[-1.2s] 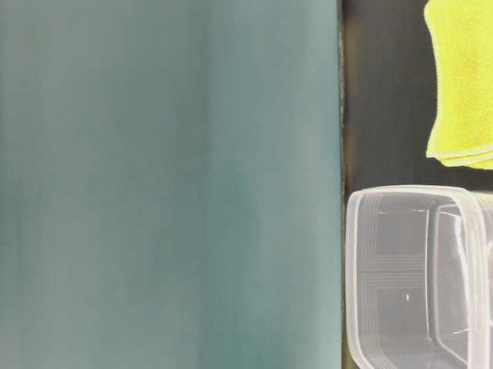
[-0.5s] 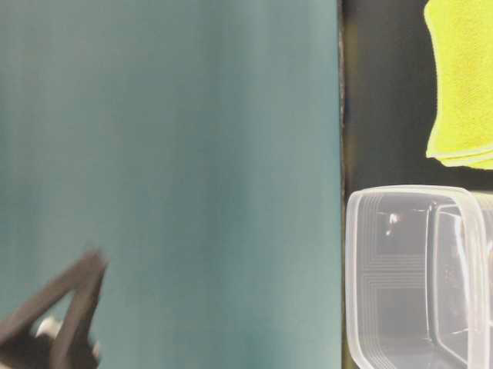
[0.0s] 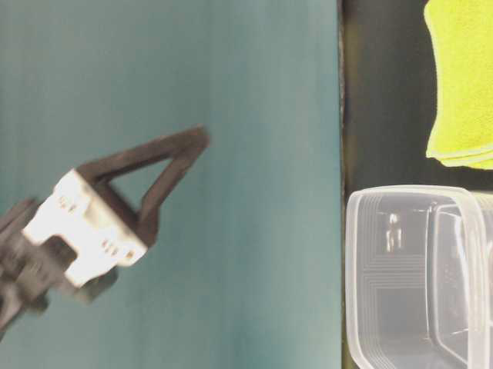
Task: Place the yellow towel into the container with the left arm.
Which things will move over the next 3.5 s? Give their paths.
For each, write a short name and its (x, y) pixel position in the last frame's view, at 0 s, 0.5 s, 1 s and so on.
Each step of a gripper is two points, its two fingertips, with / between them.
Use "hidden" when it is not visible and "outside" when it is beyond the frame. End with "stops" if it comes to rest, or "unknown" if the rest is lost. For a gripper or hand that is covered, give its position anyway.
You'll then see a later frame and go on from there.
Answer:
yellow towel: (468, 81) (468, 81) (455, 76) (422, 62) (312, 187) (300, 282) (372, 304) (428, 318)
black robot gripper: (208, 139)/(202, 128) (412, 55)/(407, 39) (463, 47)/(460, 35) (388, 31)/(385, 25) (276, 178)/(273, 172) (269, 293)/(266, 286) (297, 303)/(287, 290) (293, 297)/(274, 276)

